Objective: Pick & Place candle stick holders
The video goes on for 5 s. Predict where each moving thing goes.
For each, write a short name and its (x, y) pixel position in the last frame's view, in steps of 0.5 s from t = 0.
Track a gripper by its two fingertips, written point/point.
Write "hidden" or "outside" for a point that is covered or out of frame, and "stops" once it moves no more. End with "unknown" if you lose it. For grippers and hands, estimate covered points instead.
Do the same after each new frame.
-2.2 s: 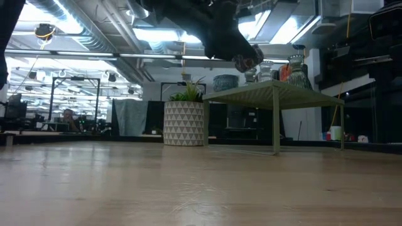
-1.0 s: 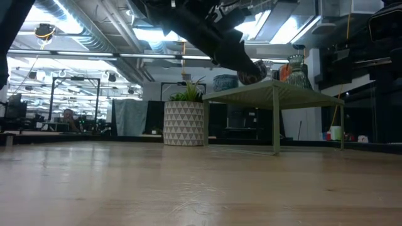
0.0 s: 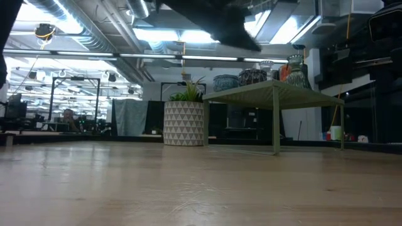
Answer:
robot's left gripper: (253, 47)/(261, 51) (215, 71)/(217, 76) (215, 86)/(215, 86) (221, 68)/(221, 68) (249, 57)/(249, 57) (255, 70)/(255, 70) (245, 78)/(245, 78) (247, 60)/(247, 60) (164, 77)/(164, 77) (15, 66)/(1, 61) outside

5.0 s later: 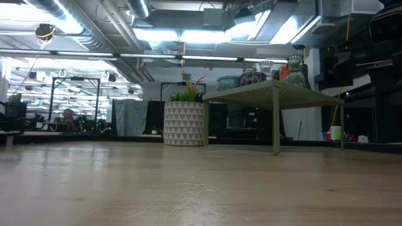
pink patterned candle holder: hidden hidden hidden hidden hidden (97, 142) (141, 144) (152, 145) (153, 145) (161, 139) (200, 113)
robot's left gripper: outside outside outside outside outside (86, 161)/(64, 164) (163, 150)/(151, 153) (166, 141)/(151, 141) (159, 151)/(143, 155) (159, 148)/(153, 150) (198, 122)/(199, 121)

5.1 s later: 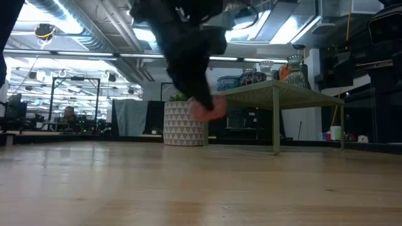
pink patterned candle holder: (208, 108) (242, 61) (263, 40) (276, 40) (278, 57) (275, 66) (274, 68) (272, 74) stops
robot's left gripper: (206, 114)/(208, 111) (244, 71)/(248, 62) (263, 47)/(274, 38) (283, 41)/(298, 33) (276, 66)/(291, 62) (270, 69)/(286, 66) (268, 70)/(285, 67) (265, 69)/(284, 67) (279, 43)/(298, 42) (276, 21)/(291, 7) (246, 15)/outside

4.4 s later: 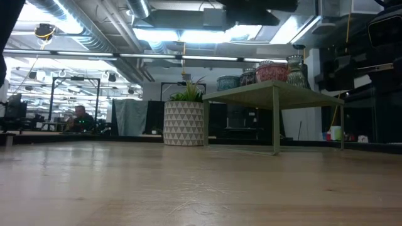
robot's left gripper: (280, 21)/(296, 8) (259, 7)/outside (173, 7)/outside (121, 26)/(105, 10) (111, 49)/(99, 36) (113, 67)/(106, 59) (110, 68)/(92, 53) stops

